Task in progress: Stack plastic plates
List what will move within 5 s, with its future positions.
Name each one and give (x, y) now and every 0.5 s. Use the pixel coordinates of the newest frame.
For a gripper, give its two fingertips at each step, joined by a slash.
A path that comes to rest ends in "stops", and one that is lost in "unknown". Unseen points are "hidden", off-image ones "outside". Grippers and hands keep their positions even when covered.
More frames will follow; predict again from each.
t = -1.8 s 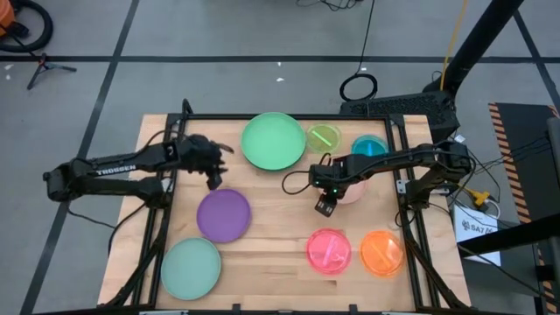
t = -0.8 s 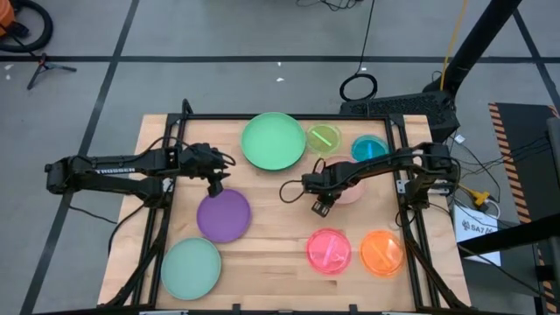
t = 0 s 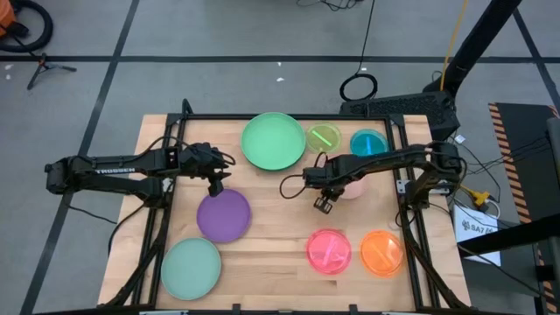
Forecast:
pale pink plate: (343, 176) (297, 147) (277, 138) (270, 144) stops
robot's left gripper: (229, 168)/(231, 174) (236, 162)/(237, 169) (236, 148)/(238, 155) (235, 147)/(239, 153) (226, 167)/(230, 173) (228, 171)/(232, 176) (231, 180)/(234, 186) (224, 184)/(229, 195) (224, 186)/(227, 198) (224, 188)/(227, 198) (227, 192)/(227, 193)
robot's right gripper: (329, 195)/(329, 195) (303, 170)/(303, 170) (290, 159)/(290, 159) (284, 159)/(282, 153) (291, 164)/(290, 157) (297, 157)/(296, 150) (299, 160)/(298, 153) (299, 161)/(298, 154) (300, 162)/(299, 154) (301, 162)/(300, 155) (311, 167)/(310, 160)

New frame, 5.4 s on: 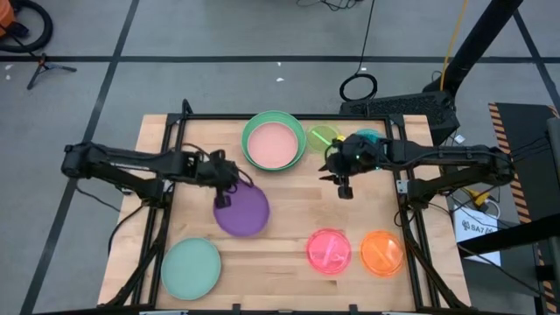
purple plate: (242, 209) (265, 160) (268, 150) (271, 140) (271, 140) (272, 145) stops
robot's left gripper: (237, 181)/(237, 182) (251, 137)/(251, 137) (255, 118)/(255, 118) (257, 119)/(258, 120) (257, 120)/(258, 121) (255, 123)/(259, 128) (234, 177)/(235, 184) (229, 209)/(229, 217) (210, 229)/(209, 237) (212, 238)/(211, 246) (211, 241)/(210, 248)
robot's right gripper: (320, 179)/(319, 172) (326, 183)/(325, 176) (329, 186)/(329, 179) (329, 185)/(328, 178) (329, 185)/(328, 178) (327, 183)/(326, 175) (324, 176)/(323, 169) (324, 171)/(323, 164) (322, 168)/(322, 161) (317, 168)/(317, 160) (318, 164)/(318, 156)

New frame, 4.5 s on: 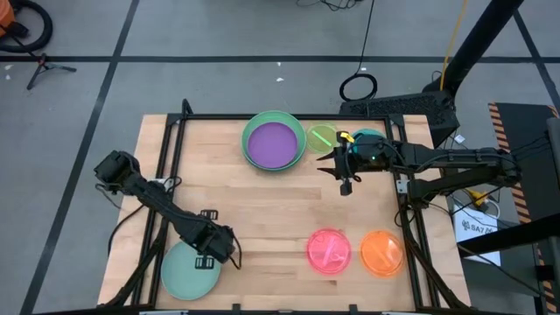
pale teal plate: (191, 269) (200, 274) (210, 270) (230, 237) (245, 204) (250, 189) (255, 185) (258, 183) (260, 183) (261, 182) (273, 160)
robot's left gripper: (212, 238)/(211, 246) (211, 241)/(210, 248) (210, 244)/(210, 244) (224, 206)/(224, 206) (230, 180)/(230, 180) (232, 169)/(232, 169) (235, 166)/(235, 166) (237, 165)/(238, 166) (239, 164)/(240, 166) (238, 162)/(242, 168) (234, 139)/(239, 149)
robot's right gripper: (317, 168)/(317, 160) (318, 164)/(318, 156) (318, 162)/(318, 155) (318, 162)/(318, 155) (308, 162)/(309, 155) (277, 174)/(279, 167) (272, 177)/(274, 170) (272, 172)/(272, 171) (272, 171)/(273, 170) (274, 171)/(274, 170) (290, 154)/(290, 154)

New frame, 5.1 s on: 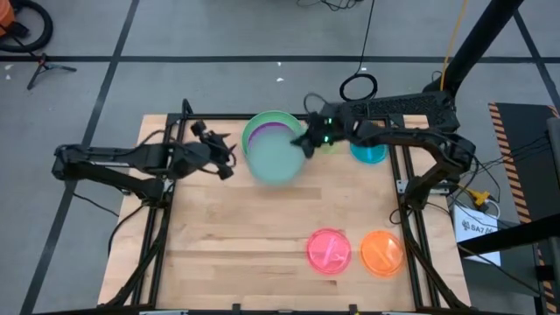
pale teal plate: (276, 155) (273, 139) (271, 128) (272, 135) (272, 142) stops
robot's left gripper: (231, 135)/(237, 144) (221, 122)/(227, 130) (214, 121)/(221, 129) (212, 124)/(219, 132) (213, 128)/(220, 136) (215, 134)/(221, 142) stops
robot's right gripper: (291, 142)/(291, 142) (285, 111)/(285, 111) (287, 119)/(288, 118) (288, 121)/(292, 119) (302, 127)/(305, 124) (318, 155)/(318, 149) (320, 152)/(321, 145) (321, 155)/(323, 149) (322, 153)/(322, 151) (323, 151)/(323, 151) (323, 136)/(323, 136)

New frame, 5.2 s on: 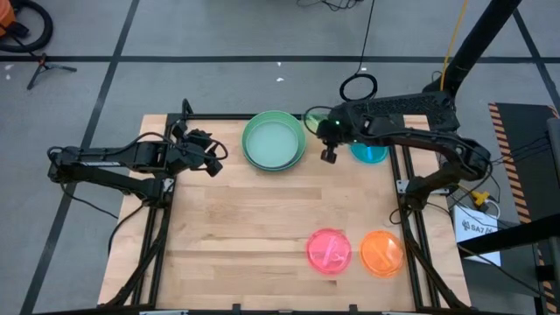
translucent lime green plate: (321, 128) (288, 129) (278, 139) (274, 143) stops
robot's right gripper: (317, 137)/(317, 137) (292, 139)/(292, 139) (282, 150)/(282, 150) (282, 153)/(281, 151) (288, 157)/(288, 151) (307, 189)/(308, 184) (320, 210)/(322, 205) (327, 223)/(327, 216) (324, 229)/(324, 224) (322, 232)/(322, 226) (320, 231)/(320, 229)

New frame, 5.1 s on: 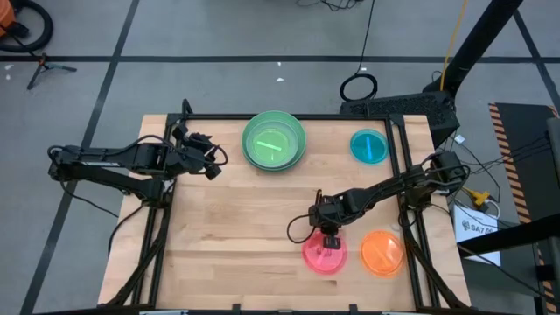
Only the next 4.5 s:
translucent hot pink plate: (324, 252) (310, 238) (288, 204) (272, 158) (271, 137) (274, 134) (274, 136) (273, 142) stops
robot's right gripper: (320, 230)/(320, 229) (314, 222)/(314, 222) (293, 188)/(293, 188) (284, 136)/(284, 136) (288, 121)/(288, 121) (289, 121)/(289, 121) (288, 121)/(290, 120) (290, 126)/(293, 123) (286, 131)/(289, 128) (274, 141)/(276, 139)

